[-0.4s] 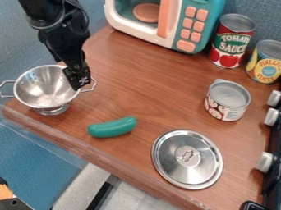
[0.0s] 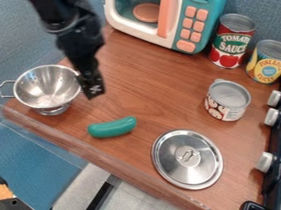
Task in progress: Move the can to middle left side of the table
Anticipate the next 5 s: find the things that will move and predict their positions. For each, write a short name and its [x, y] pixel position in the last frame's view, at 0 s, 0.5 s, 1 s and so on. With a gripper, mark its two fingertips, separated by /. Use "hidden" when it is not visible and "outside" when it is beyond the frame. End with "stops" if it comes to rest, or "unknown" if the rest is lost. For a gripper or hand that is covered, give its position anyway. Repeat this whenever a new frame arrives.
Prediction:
short mushroom can: [227, 100] [227, 100] [227, 100] [227, 100] [227, 100] [227, 100] [209, 92] [184, 77] [159, 67] [135, 60] [117, 56]
black robot gripper: [91, 99]/[100, 94] [145, 102]/[154, 99] [199, 105]/[207, 104] [238, 108]/[247, 108] [255, 114]/[264, 113] [248, 121]/[257, 121] [224, 112]/[233, 112] [196, 93]/[204, 92] [170, 80]/[178, 79] [147, 69]/[155, 68] [131, 58]/[139, 57]

